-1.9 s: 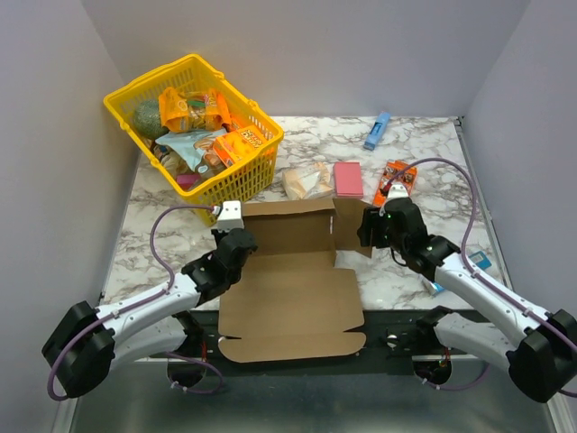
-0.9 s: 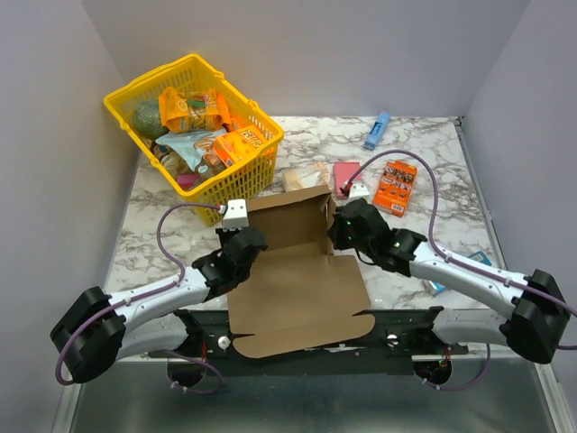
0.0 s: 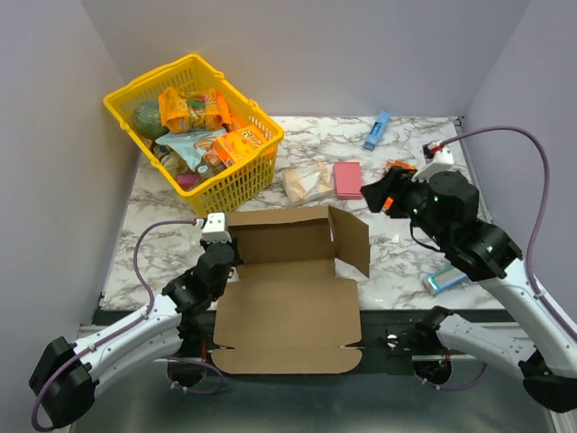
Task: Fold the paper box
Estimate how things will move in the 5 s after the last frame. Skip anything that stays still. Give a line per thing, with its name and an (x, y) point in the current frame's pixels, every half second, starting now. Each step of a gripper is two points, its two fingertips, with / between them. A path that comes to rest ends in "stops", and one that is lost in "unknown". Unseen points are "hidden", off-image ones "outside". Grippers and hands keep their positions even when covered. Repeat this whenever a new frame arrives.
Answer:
brown cardboard box: (288, 288) (288, 288) (286, 289) (288, 285) (291, 281) (292, 276) (292, 275) (292, 273) (293, 271) stops
robot's right gripper: (362, 188)/(386, 189) (363, 232)/(381, 233) (344, 253)/(357, 247) (326, 251)/(345, 241) (315, 237)/(337, 226) (311, 228)/(332, 217) (305, 227)/(327, 215) (302, 224)/(323, 212) (304, 217)/(319, 210) (309, 210)/(321, 206) (319, 206)/(328, 204)

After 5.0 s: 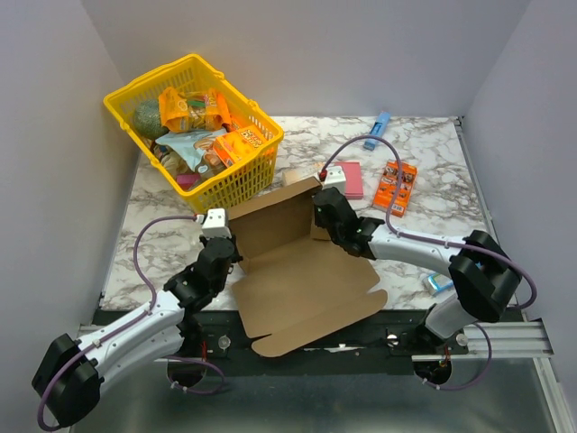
brown cardboard box: (296, 267) (294, 273) (291, 285) (288, 293) (288, 291) (288, 290) (288, 291) (288, 291) (290, 289) (290, 286) (291, 284)
robot's right gripper: (320, 206)/(329, 204) (313, 214)/(335, 210) (311, 239)/(333, 232) (314, 249)/(338, 241) (326, 257)/(348, 246) (354, 238)/(380, 231) (352, 261)/(377, 256) (336, 268)/(357, 258) (325, 264)/(347, 254) (318, 256)/(339, 244) (313, 253)/(330, 241)

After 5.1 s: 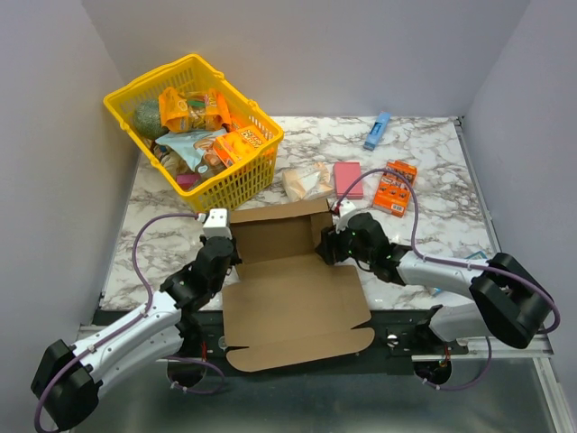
brown cardboard box: (291, 284) (295, 282) (299, 279) (301, 276) (301, 277) (299, 278) (297, 283) (297, 284) (298, 283) (298, 283) (293, 284)
robot's left gripper: (235, 238)/(235, 238) (237, 238)/(237, 238) (242, 236)/(242, 236) (244, 233)/(244, 233) (243, 234)/(243, 234) (242, 235)/(242, 235) (241, 236)/(241, 236) (243, 236)/(243, 236) (245, 233)/(245, 233) stops
robot's right gripper: (316, 248)/(329, 240) (328, 240)/(333, 238) (334, 239)/(338, 239) (333, 231)/(348, 231) (333, 225)/(349, 224) (327, 221)/(339, 220) (332, 226)/(340, 225) (339, 227)/(343, 227) (345, 229)/(349, 229) (346, 227)/(367, 231) (339, 241)/(363, 242)

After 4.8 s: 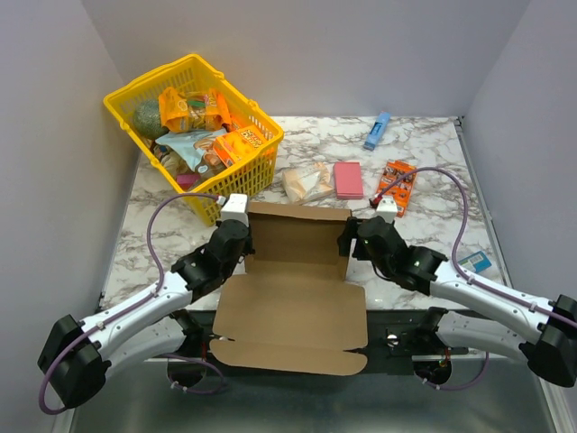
brown cardboard box: (293, 286) (292, 281) (292, 281) (293, 281) (294, 282) (293, 284) (290, 291) (287, 301) (280, 301) (283, 274) (300, 244)
robot's left gripper: (248, 228)/(248, 228) (241, 230)/(241, 230) (240, 230)/(240, 230) (240, 230)/(240, 230) (240, 230)/(240, 230) (242, 233)/(242, 233) (259, 232)/(259, 232) (270, 240)/(270, 240) (270, 236)/(277, 241) (271, 163)/(299, 175) (239, 157)/(271, 167)
robot's right gripper: (340, 238)/(365, 239) (338, 247)/(363, 250) (332, 247)/(355, 249) (336, 241)/(346, 242) (339, 243)/(342, 244) (337, 241)/(359, 245) (336, 240)/(364, 234) (323, 242)/(345, 229) (335, 245)/(337, 243) (341, 258)/(343, 258) (336, 257)/(356, 259)

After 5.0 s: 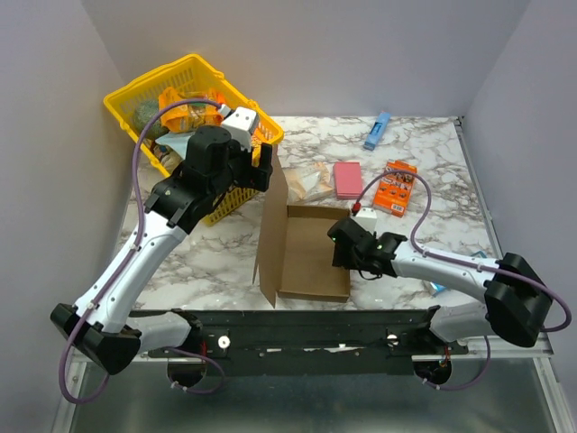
orange product package: (395, 188) (395, 188) (395, 188) (395, 188) (395, 188) (395, 200) (390, 214) (389, 217) (389, 217) (387, 216) (384, 213)
robot's left gripper: (239, 157)/(270, 167) (225, 172)/(257, 182) (216, 172)/(249, 180) (216, 174)/(248, 180) (217, 174)/(248, 180) (217, 170)/(249, 178) (214, 168)/(246, 176) (258, 133)/(292, 147) (350, 191)/(376, 205) (372, 205)/(394, 215) (361, 206)/(381, 211)
robot's right gripper: (336, 257)/(356, 259) (366, 221)/(395, 233) (375, 191)/(402, 202) (381, 189)/(408, 198) (379, 190)/(405, 199) (379, 202)/(405, 210) (376, 216)/(405, 223) (385, 209)/(413, 217) (380, 218)/(406, 229) (376, 216)/(399, 229) (376, 215)/(398, 227)

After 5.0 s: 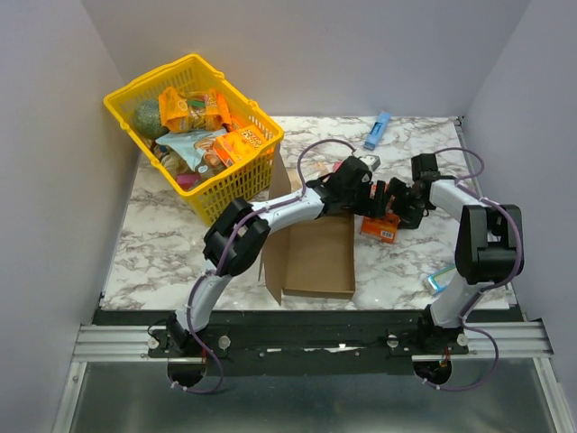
orange product package: (384, 213) (387, 213) (390, 214) (393, 215) (380, 212) (380, 212) (380, 212) (380, 212) (379, 212) (374, 213) (365, 229)
robot's left gripper: (361, 206)/(381, 211) (362, 203)/(379, 207) (371, 209)/(390, 219) (374, 185)/(395, 198) (340, 149)/(366, 161) (298, 183)/(326, 195) (254, 172)/(286, 179) (244, 173)/(276, 179) (239, 171)/(271, 177) (231, 169)/(265, 174) (229, 172)/(262, 178)
robot's right gripper: (377, 215)/(398, 227) (388, 218)/(402, 228) (399, 220)/(409, 228) (400, 221)/(408, 227) (401, 222)/(401, 222) (404, 187)/(421, 199) (399, 195)/(407, 211) (404, 190)/(411, 206) (403, 186)/(409, 199) (398, 194)/(398, 194) (392, 214)/(392, 214)

